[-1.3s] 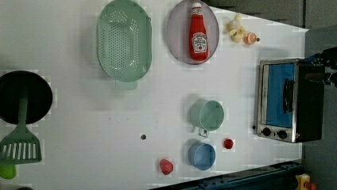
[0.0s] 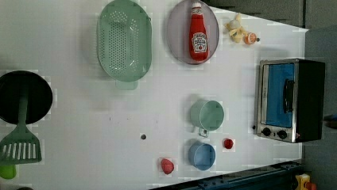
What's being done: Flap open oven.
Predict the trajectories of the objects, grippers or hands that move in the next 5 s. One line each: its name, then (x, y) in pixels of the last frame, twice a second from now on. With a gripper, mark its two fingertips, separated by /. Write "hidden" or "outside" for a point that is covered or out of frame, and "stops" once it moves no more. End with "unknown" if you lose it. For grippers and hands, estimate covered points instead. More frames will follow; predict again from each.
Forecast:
blue oven door with black handle: (280, 96) (280, 96) (280, 96) (280, 96) (280, 96) (280, 96) (280, 96) (278, 96) (273, 95) (260, 94) (251, 94)
robot gripper: (323, 122)/(323, 118) (315, 112)/(316, 110) (312, 105)/(313, 106) (305, 101)/(306, 102) (298, 101)/(300, 102) (293, 99)/(294, 100) (288, 98)/(289, 99) (284, 97)/(285, 98) (271, 94)/(273, 96) (250, 94)/(251, 96) (236, 94)/(238, 96)

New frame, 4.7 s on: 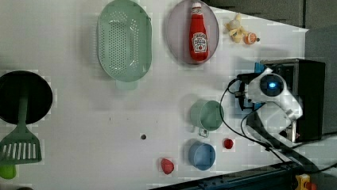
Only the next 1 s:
robot gripper: (240, 94)/(241, 96) (233, 95)/(235, 96) (231, 91)/(232, 92)

